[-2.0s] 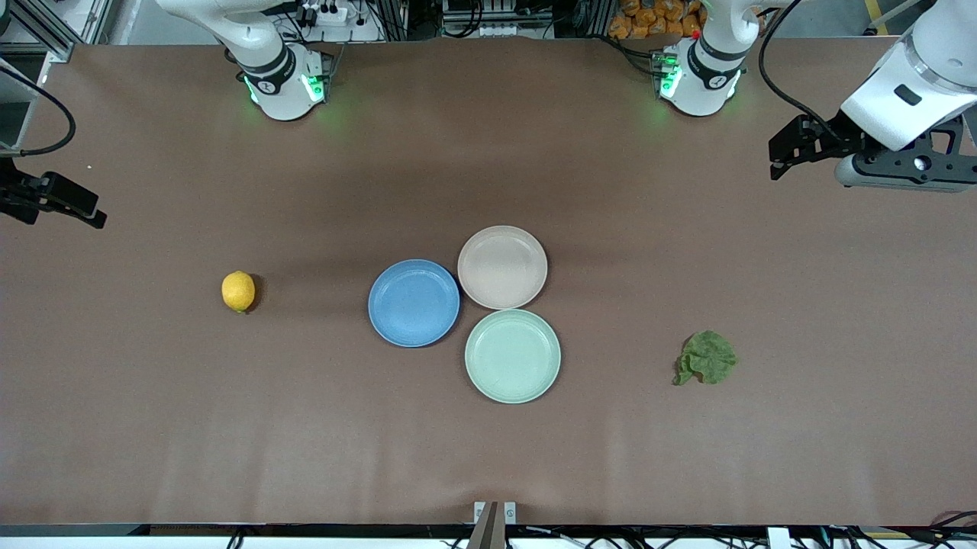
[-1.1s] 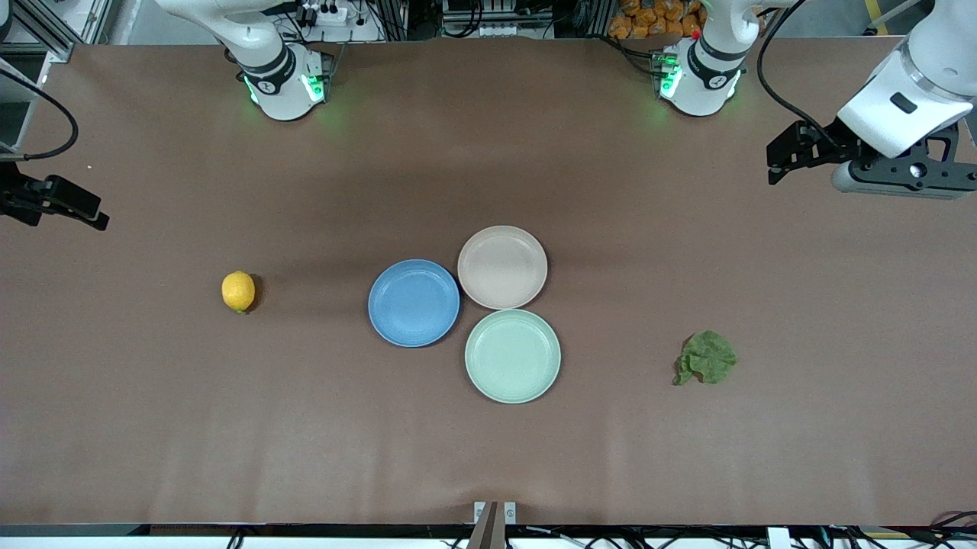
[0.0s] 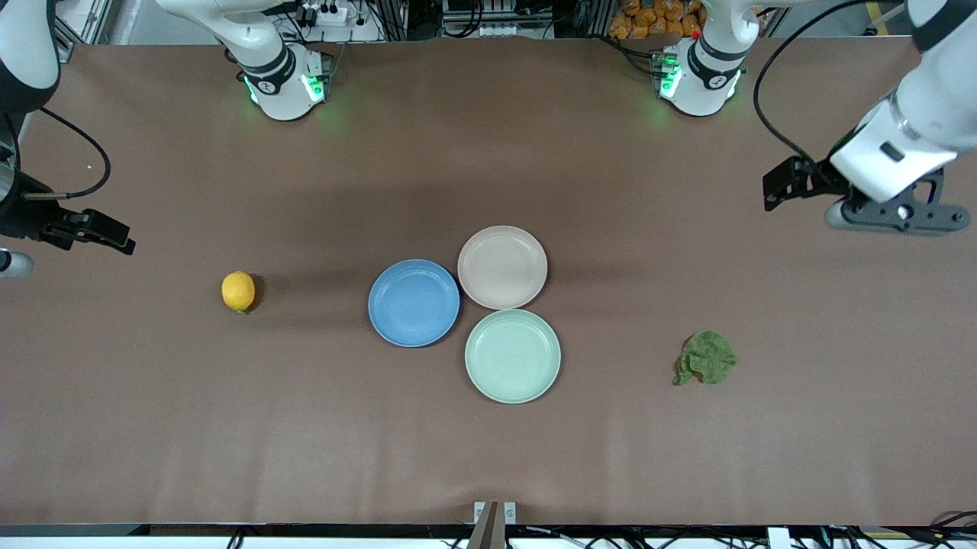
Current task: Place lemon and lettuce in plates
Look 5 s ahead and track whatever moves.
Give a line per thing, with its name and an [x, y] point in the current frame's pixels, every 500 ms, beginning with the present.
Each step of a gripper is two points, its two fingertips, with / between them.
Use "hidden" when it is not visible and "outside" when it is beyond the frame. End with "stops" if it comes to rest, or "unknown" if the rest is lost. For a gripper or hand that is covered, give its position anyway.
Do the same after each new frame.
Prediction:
yellow lemon: [238, 291] [238, 291] [238, 291] [238, 291] [238, 291] [238, 291] [240, 292] [244, 294] [255, 298] [298, 309] [341, 307]
robot's left gripper: [768, 207]/[831, 212] [749, 249]/[807, 253] [727, 284]/[780, 289] [706, 315]/[754, 320] [697, 334]/[743, 340] [685, 351]/[728, 354] [687, 355]/[729, 358] [683, 355]/[725, 358] [680, 354]/[721, 357] [682, 359]/[716, 361] [693, 362]/[697, 362]
robot's right gripper: [74, 245]/[130, 249] [96, 259]/[149, 261] [132, 268]/[180, 271] [167, 274]/[210, 277] [190, 283]/[230, 286] [208, 289]/[247, 291] [224, 294]/[260, 296] [241, 296]/[265, 298] [240, 301]/[266, 302] [288, 316]/[315, 312] [351, 311]/[378, 306]

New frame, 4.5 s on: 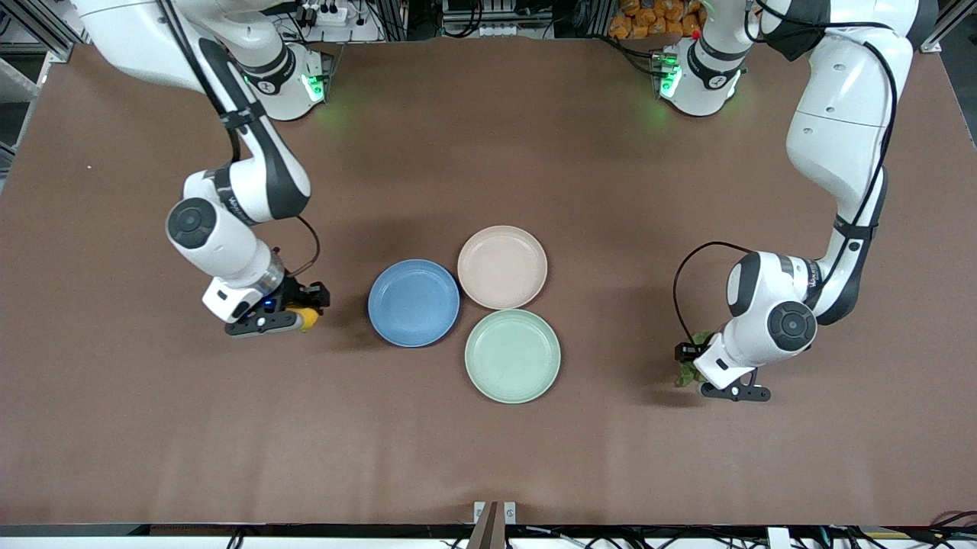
yellow lemon: [302, 310] [345, 307] [388, 304] [403, 302] stops
green lettuce leaf: [705, 360] [691, 361] [678, 363] [635, 337] [585, 311] hidden [501, 256] [504, 271] stops
robot's left gripper: [683, 359]/[714, 361] [694, 362]/[697, 362] [677, 367]/[680, 367] [627, 335]/[630, 335] [566, 301]/[569, 300] [513, 255]/[516, 254] [498, 245]/[510, 242] [488, 250]/[527, 239] [521, 281]/[563, 271] [586, 312]/[630, 306] [650, 325]/[696, 320]
robot's right gripper: [293, 316]/[320, 312] [357, 310]/[383, 306] [386, 304]/[411, 302] [395, 306]/[420, 306] [387, 309]/[426, 311] [352, 311]/[394, 314] [262, 305]/[308, 309] [165, 300]/[213, 305] [109, 270]/[160, 277] [62, 242]/[117, 251] [32, 221]/[91, 230]

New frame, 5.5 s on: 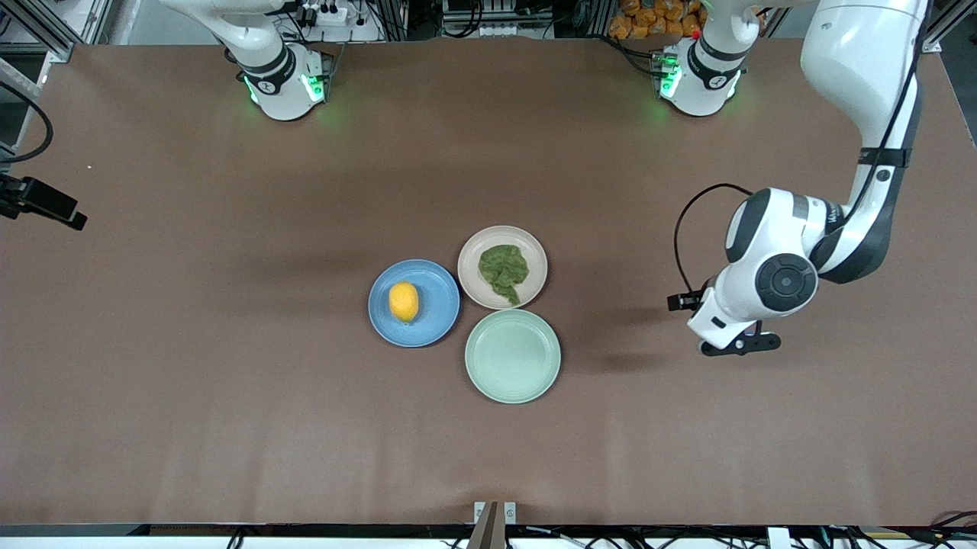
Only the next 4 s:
robot's left gripper: [679, 305]/[725, 299] [687, 267]/[731, 261] [719, 250]/[766, 250] [738, 257]/[794, 260] [775, 230]/[838, 232] [793, 201]/[859, 203] [792, 192]/[858, 193] stops
robot's right gripper: [21, 214]/[81, 224] [23, 212]/[84, 221] [40, 208]/[101, 215] [50, 206]/[111, 212] stops

